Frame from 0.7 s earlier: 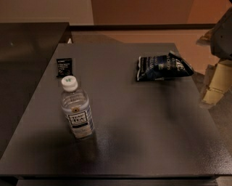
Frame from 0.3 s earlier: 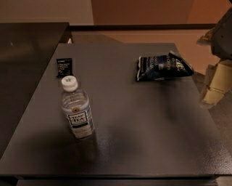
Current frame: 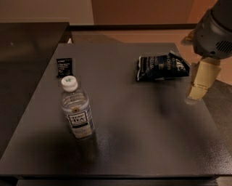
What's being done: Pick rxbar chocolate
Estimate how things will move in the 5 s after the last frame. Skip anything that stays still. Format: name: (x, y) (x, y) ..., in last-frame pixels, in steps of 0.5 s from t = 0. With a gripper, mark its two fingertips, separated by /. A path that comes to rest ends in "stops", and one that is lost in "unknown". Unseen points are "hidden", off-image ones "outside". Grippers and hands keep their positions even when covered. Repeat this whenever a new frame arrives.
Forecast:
robot gripper: (190, 102)/(182, 43) (161, 93)/(153, 42) (134, 89)/(128, 43) (108, 87)/(104, 45) (82, 86)/(80, 47) (72, 85)/(72, 48) (62, 85)/(64, 50) (56, 84)/(59, 51) (58, 82)/(62, 52) (61, 80)/(64, 55) (62, 77)/(64, 59)

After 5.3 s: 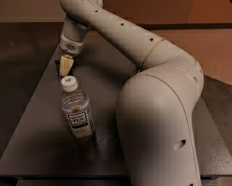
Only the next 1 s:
small black rxbar chocolate bar: (64, 69) (65, 66) (66, 63)
robot gripper: (63, 76)/(65, 62) (64, 71)/(65, 62) (65, 65)/(66, 59)

